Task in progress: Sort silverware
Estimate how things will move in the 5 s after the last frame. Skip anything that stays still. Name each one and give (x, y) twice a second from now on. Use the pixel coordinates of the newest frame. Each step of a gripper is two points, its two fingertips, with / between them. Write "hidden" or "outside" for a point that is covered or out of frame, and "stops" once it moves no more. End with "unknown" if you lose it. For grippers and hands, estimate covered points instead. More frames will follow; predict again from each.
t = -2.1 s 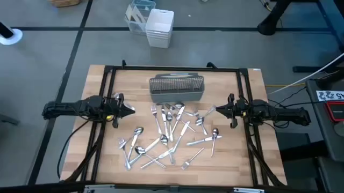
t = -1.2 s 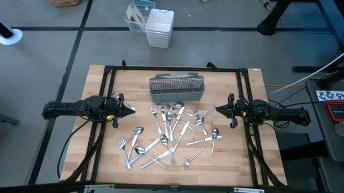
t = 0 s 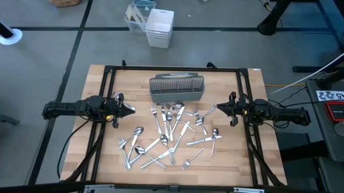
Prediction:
silver spoon: (206, 115) (206, 115) (206, 115) (206, 115) (206, 115) (206, 115) (204, 114) (198, 110) (195, 107) (195, 101) (195, 94)
robot's left gripper: (135, 112)/(135, 112) (135, 112)/(135, 112) (135, 112)/(135, 112) (135, 112)/(135, 112) (135, 112)/(135, 112) (135, 112)/(135, 112) (134, 109)/(134, 109) (133, 117)/(133, 117) (127, 138)/(127, 138) (130, 136)/(131, 138) (130, 135)/(132, 138)
robot's right gripper: (217, 107)/(217, 106) (215, 108)/(215, 103) (207, 113)/(206, 108) (206, 117)/(205, 112) (204, 119)/(203, 115) (203, 119)/(202, 118) (201, 116)/(201, 115) (199, 112)/(199, 112) (196, 111)/(196, 111) (195, 109)/(195, 109) (192, 103)/(192, 103)

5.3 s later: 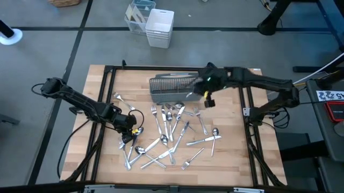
silver spoon: (196, 89) (191, 85) (185, 86) (183, 87) (182, 88) (182, 88) stops
large silver spoon: (134, 143) (134, 143) (134, 143) (134, 143) (134, 143) (134, 143) (134, 143) (134, 143) (134, 142) (138, 137) (146, 128)
robot's right gripper: (195, 92)/(195, 92) (188, 85)/(188, 85) (184, 85)/(184, 85) (183, 86)/(183, 86) (185, 84)/(185, 84) (185, 87)/(185, 85) (189, 86)/(190, 83) (190, 88)/(191, 85) (188, 102)/(188, 99) (188, 117)/(187, 113) (188, 119)/(187, 116)

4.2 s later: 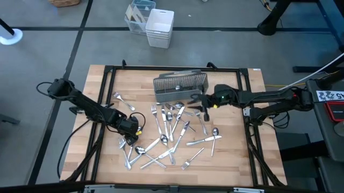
large silver spoon: (134, 142) (141, 133) (149, 125) (158, 115) (175, 98) (186, 87) (187, 86) (189, 86) (191, 84) stops
robot's left gripper: (132, 134)/(133, 135) (133, 134)/(133, 134) (137, 135)/(137, 135) (161, 111)/(161, 111) (177, 90)/(177, 91) (189, 80)/(189, 80) (186, 80)/(187, 81) (186, 84)/(186, 85) (184, 84)/(186, 87) (183, 86)/(184, 88) (175, 97)/(176, 100)
robot's right gripper: (187, 108)/(187, 105) (188, 119)/(187, 116) (188, 119)/(187, 116) (187, 112)/(187, 109) (198, 90)/(199, 87) (208, 82)/(210, 80) (205, 84)/(207, 82) (204, 86)/(206, 83) stops

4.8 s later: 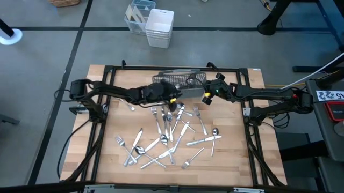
silver fork: (200, 120) (200, 120) (200, 120) (200, 120) (200, 120) (200, 120) (197, 120) (191, 119) (185, 115) (176, 99) (167, 84)
robot's left gripper: (180, 93)/(182, 95) (162, 107)/(164, 110) (148, 120)/(150, 122) (147, 121)/(148, 124) (140, 123)/(141, 124) (144, 124)/(144, 124) (146, 120)/(146, 120) (148, 120)/(148, 120) (150, 120)/(150, 120) stops
robot's right gripper: (203, 87)/(205, 85) (204, 87)/(205, 85) (204, 87)/(205, 84) (203, 101)/(204, 99) (207, 110)/(209, 108) (200, 119)/(202, 118) (200, 120)/(202, 118) (200, 120)/(200, 119) (189, 115)/(189, 115) (171, 89)/(172, 88) (166, 74)/(166, 73)

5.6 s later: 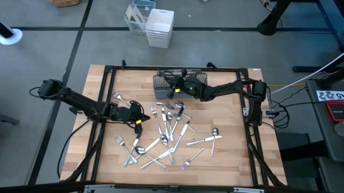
robot's left gripper: (150, 118)/(150, 118) (150, 118)/(150, 118) (150, 118)/(150, 118) (150, 118)/(150, 119) (150, 118)/(150, 118) (139, 107)/(140, 107) (134, 101)/(134, 101) (126, 101)/(126, 101) (121, 99)/(121, 99) (117, 100)/(120, 99) (118, 100)/(121, 98)
robot's right gripper: (165, 78)/(165, 77) (167, 82)/(167, 81) (167, 82)/(167, 82) (168, 84)/(169, 81) (170, 83)/(172, 80) (177, 96)/(178, 92) (188, 113)/(188, 109) (192, 116)/(192, 113) (195, 117)/(195, 113) stops

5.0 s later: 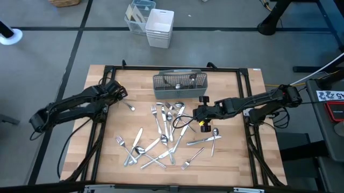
silver fork: (124, 101) (124, 100) (123, 100) (128, 95) (135, 89) (144, 84) (156, 81) (173, 83) (173, 86) stops
robot's left gripper: (118, 100)/(121, 98) (119, 98)/(122, 96) (119, 96)/(121, 95) (122, 94)/(123, 94) (136, 89)/(136, 89) (142, 76)/(142, 76) (160, 77)/(160, 77) (176, 78)/(176, 78) (176, 85)/(176, 86) stops

